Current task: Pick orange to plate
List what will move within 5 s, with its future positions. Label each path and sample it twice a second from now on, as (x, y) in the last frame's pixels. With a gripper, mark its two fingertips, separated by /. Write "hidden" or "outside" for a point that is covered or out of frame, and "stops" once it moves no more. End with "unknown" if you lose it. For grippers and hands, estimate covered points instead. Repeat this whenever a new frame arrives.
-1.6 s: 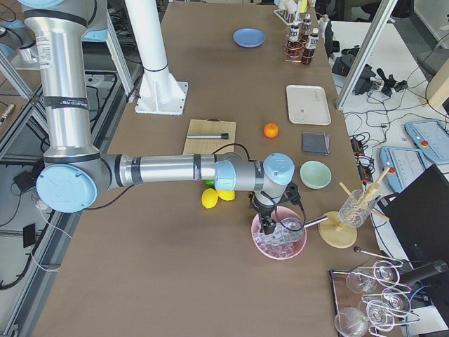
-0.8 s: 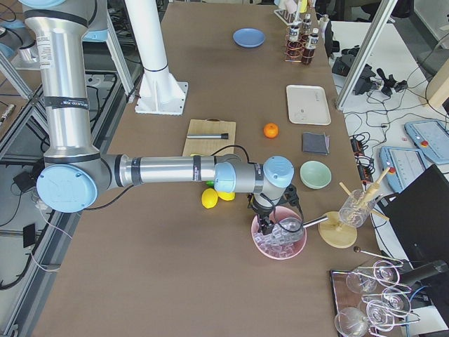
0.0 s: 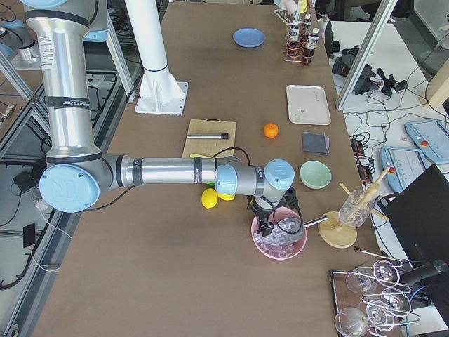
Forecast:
blue plate: (249, 38) (249, 38) (249, 38) (249, 38) (249, 38) (249, 38) (249, 38) (249, 38) (249, 38) (250, 40) (253, 48)
robot's left gripper: outside/(250, 3) outside/(250, 3) outside/(250, 3) outside/(251, 3) outside/(251, 4) (253, 9)/(251, 15) (251, 20)/(250, 25) (251, 24)/(250, 29) (252, 26)/(251, 30) (252, 29)/(251, 31) (254, 32)/(254, 32)
robot's right gripper: (250, 209)/(259, 231) (249, 208)/(258, 230) (249, 208)/(258, 230) (249, 207)/(259, 229) (249, 207)/(258, 228) (249, 205)/(259, 226) (248, 203)/(258, 224) (248, 202)/(258, 223) (248, 202)/(258, 223) (251, 198)/(261, 219) (262, 163)/(270, 182)

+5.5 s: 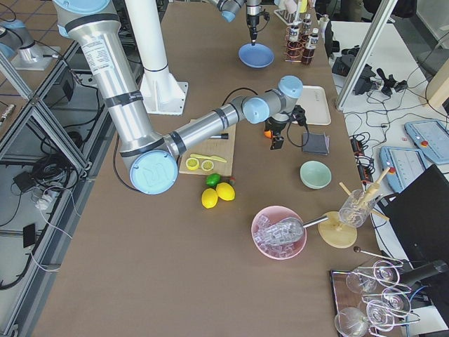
blue plate: (256, 55) (247, 71) (238, 87) (232, 95) (230, 98) stops
orange: (271, 131) (271, 131) (271, 131) (271, 129) (272, 127) (272, 123) (259, 109) (247, 97) (240, 98) (234, 99) (228, 100)
robot's left gripper: (252, 45)/(252, 45) (245, 64)/(245, 64) (231, 80)/(231, 80) (223, 89)/(223, 89) (220, 91)/(220, 91) (223, 80)/(226, 84) (239, 62)/(243, 66) (252, 49)/(254, 54) stops
robot's right gripper: (266, 133)/(272, 149) (266, 116)/(271, 131) (268, 117)/(272, 131) (269, 122)/(272, 135) (267, 123)/(271, 136) (270, 117)/(273, 127) (260, 97)/(262, 107) (237, 92)/(239, 101) (227, 94)/(229, 103) (225, 95)/(227, 104) (230, 93)/(233, 106)

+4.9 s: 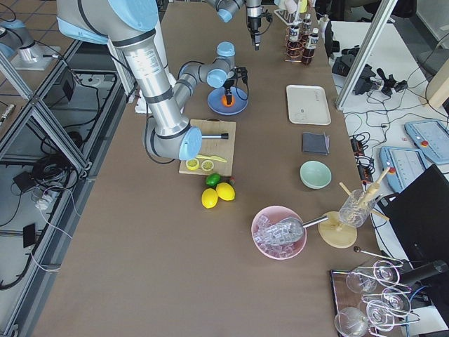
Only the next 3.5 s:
robot's left gripper: (253, 46)/(255, 51) (256, 33)/(255, 39) (250, 11)/(247, 15) (246, 0)/(243, 5) outside/(244, 1) stops
robot's right gripper: (227, 92)/(230, 104) (248, 112)/(252, 127) (250, 159)/(259, 177) (237, 198)/(246, 219) (232, 209)/(240, 232) stops

